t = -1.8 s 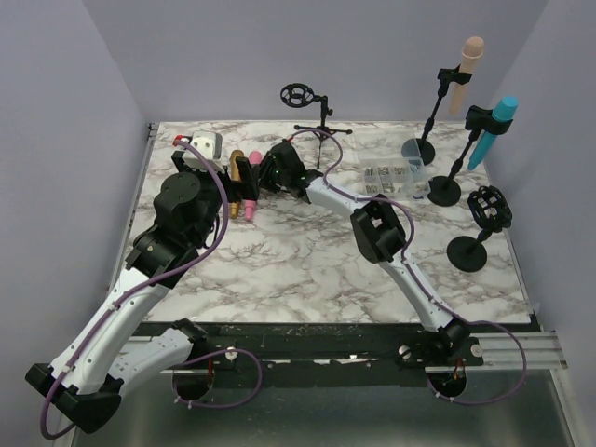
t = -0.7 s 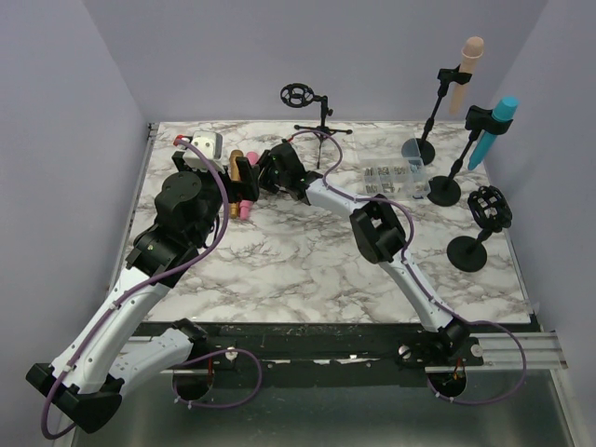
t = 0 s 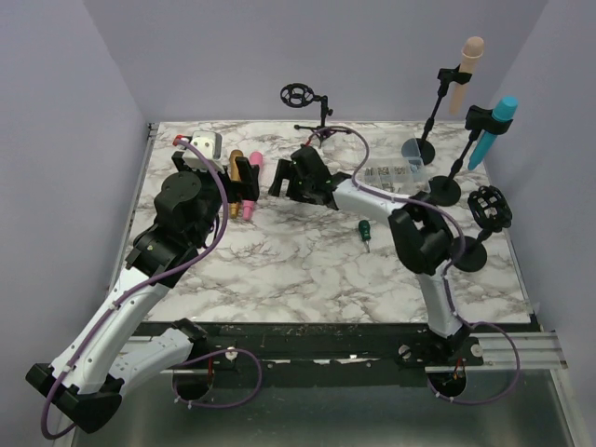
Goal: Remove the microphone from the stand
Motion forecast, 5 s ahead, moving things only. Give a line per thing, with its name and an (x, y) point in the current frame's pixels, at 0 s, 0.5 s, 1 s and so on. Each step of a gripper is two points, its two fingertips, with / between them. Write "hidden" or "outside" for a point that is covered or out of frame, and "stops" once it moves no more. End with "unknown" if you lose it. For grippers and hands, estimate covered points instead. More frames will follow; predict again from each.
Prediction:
black round-base stand with cage mount: (479, 229) (479, 229) (479, 229) (479, 229) (479, 229) (473, 225) (432, 201) (351, 194) (327, 201) (314, 205) (314, 206)
robot's left gripper: (217, 161)/(256, 165) (222, 162)/(261, 166) (224, 163)/(263, 167) (228, 164)/(266, 168) (232, 165)/(270, 170) (232, 165)/(270, 170) (234, 165)/(271, 171) (233, 166)/(271, 171) (217, 163)/(256, 165) (205, 164)/(244, 161) (201, 164)/(240, 162)
robot's right gripper: (271, 192)/(297, 197) (359, 161)/(397, 165) (434, 189)/(472, 190) (461, 204)/(493, 202) (466, 206)/(479, 204) (472, 200)/(473, 200) (453, 180)/(454, 180) (367, 164)/(367, 164) (312, 187)/(312, 186) (296, 205)/(310, 186) (292, 194)/(328, 168)

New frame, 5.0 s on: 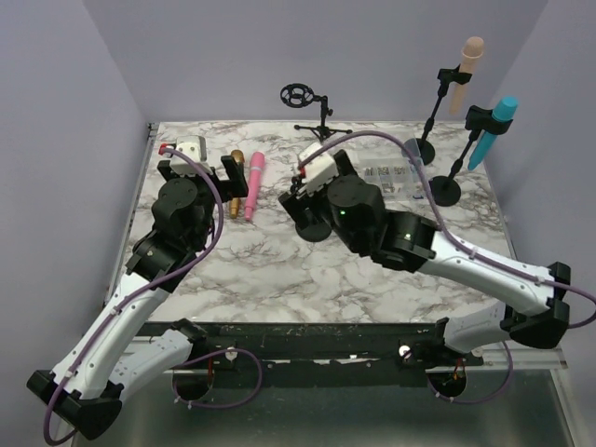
robot's left gripper: (200, 164)/(240, 162) (236, 163)/(271, 165) (288, 214)/(307, 207) (298, 212)/(313, 201) (300, 209)/(314, 199) (299, 211)/(314, 202) (302, 208)/(313, 201) (292, 194)/(299, 191) (290, 198)/(298, 195) (286, 202)/(301, 196) (266, 196)/(288, 192)
robot's right gripper: (292, 195)/(327, 168) (365, 133)/(400, 134) (354, 156)/(365, 168) (335, 161)/(342, 173) (316, 171)/(323, 180) (318, 190)/(323, 197) (320, 191)/(328, 199) (324, 181)/(335, 188) (324, 168)/(335, 175) (320, 178)/(328, 183) (316, 188)/(324, 193)

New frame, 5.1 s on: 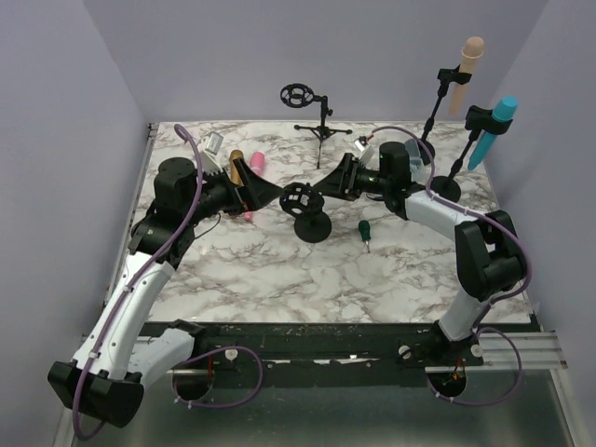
black round-base stand with cage mount: (307, 211) (308, 209) (315, 212) (315, 212) (315, 212) (315, 211) (317, 200) (324, 172) (325, 162) stops
robot's left gripper: (260, 193)/(283, 189) (250, 155)/(277, 156) (245, 171)/(274, 173) (244, 168)/(273, 171) (243, 169)/(273, 171) (243, 170)/(272, 172) (240, 168)/(270, 171) (238, 167)/(267, 170) (230, 166)/(260, 166) (222, 162)/(250, 159) (229, 161)/(257, 161)
robot's right gripper: (316, 188)/(324, 193) (315, 182)/(331, 188) (338, 173)/(362, 177) (328, 231)/(344, 235) (313, 232)/(325, 239) (300, 240)/(308, 248) (297, 224)/(303, 234) (308, 193)/(314, 202) (309, 185)/(316, 194) (327, 208)/(347, 217) (354, 202)/(382, 205)

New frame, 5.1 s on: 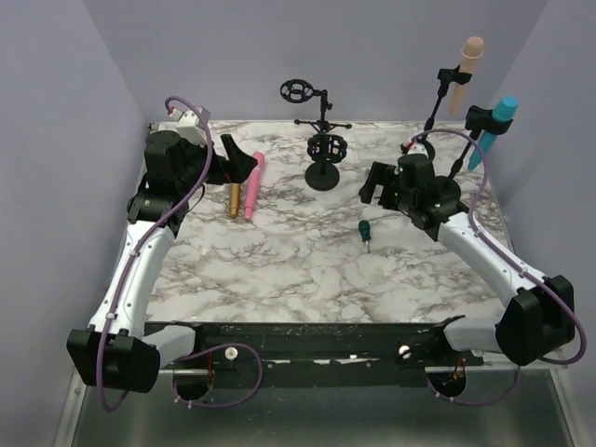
blue microphone: (493, 131) (493, 131) (493, 131) (494, 132) (495, 132) (499, 132) (441, 139) (359, 174) (345, 167) (344, 159) (344, 159)
black round-base stand with clip: (462, 158) (462, 158) (462, 158) (464, 159) (465, 159) (468, 159) (408, 166) (337, 207) (327, 201) (328, 193) (328, 193)
robot's left gripper: (228, 158)/(257, 160) (238, 124)/(270, 131) (247, 144)/(277, 152) (245, 143)/(276, 151) (245, 143)/(275, 151) (245, 143)/(275, 151) (250, 144)/(280, 153) (247, 175)/(276, 182) (261, 200)/(283, 208) (289, 192)/(312, 206) (306, 164)/(332, 185)
robot's right gripper: (363, 191)/(393, 196) (448, 123)/(482, 142) (502, 98)/(535, 120) (491, 104)/(517, 118) (493, 107)/(513, 117) (507, 109)/(529, 119) (450, 110)/(473, 117) (354, 150)/(375, 149) (339, 140)/(360, 136) (336, 143)/(356, 139) (334, 141)/(355, 138)

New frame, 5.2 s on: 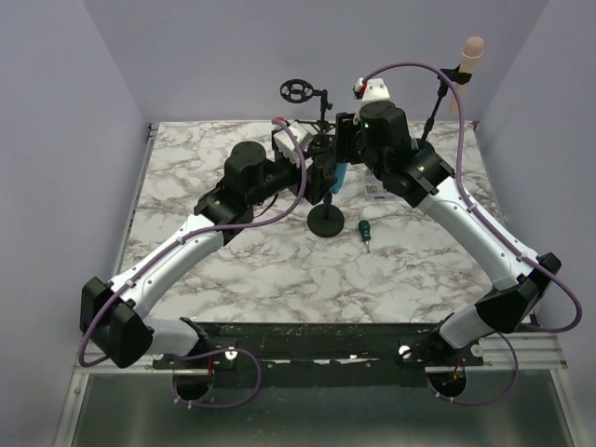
blue microphone: (344, 159) (344, 159) (341, 162) (363, 144) (387, 122) (400, 119) (372, 162) (343, 204) (321, 234) (304, 242) (274, 243)
robot's left gripper: (312, 155)/(337, 177) (327, 147)/(336, 156) (323, 155)/(341, 172) (325, 156)/(337, 167) (325, 156)/(338, 167) (324, 159)/(340, 172) (315, 157)/(341, 177) (296, 182)/(320, 202) (309, 234)/(322, 250) (312, 235)/(317, 240) (277, 251)/(284, 254)
robot's right gripper: (334, 142)/(354, 138) (335, 142)/(355, 139) (332, 143)/(352, 140) (337, 117)/(357, 114) (377, 65)/(399, 65) (405, 104)/(426, 102) (378, 153)/(396, 150) (345, 195)/(360, 191) (322, 210)/(332, 208) (316, 211)/(331, 207) (334, 203)/(360, 196)

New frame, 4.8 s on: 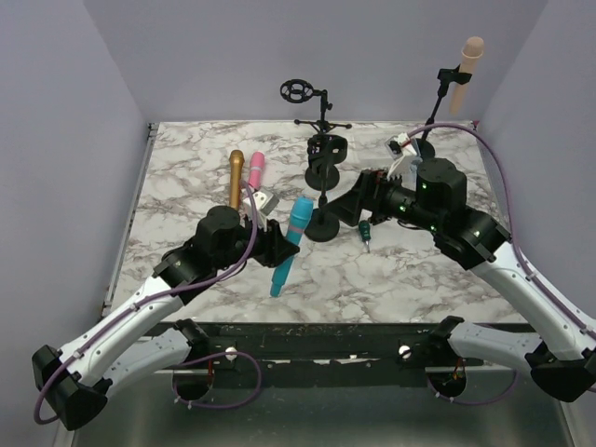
blue microphone: (292, 245) (248, 241) (266, 189) (272, 182) (273, 184) (273, 186) stops
robot's left gripper: (292, 242)/(299, 247) (248, 238)/(256, 238) (265, 182)/(272, 181) (271, 180)/(279, 178) (271, 182)/(279, 181) (270, 183)/(278, 182) (267, 184)/(279, 182) (266, 184)/(280, 182) (265, 171)/(281, 168) (255, 166)/(274, 164) (251, 183)/(270, 186)
robot's right gripper: (326, 206)/(350, 200) (337, 203)/(364, 196) (352, 202)/(379, 194) (360, 203)/(389, 195) (359, 207)/(388, 199) (359, 207)/(389, 200) (358, 208)/(388, 200) (358, 207)/(388, 200) (350, 206)/(380, 201) (328, 167)/(357, 171) (328, 149)/(352, 158)

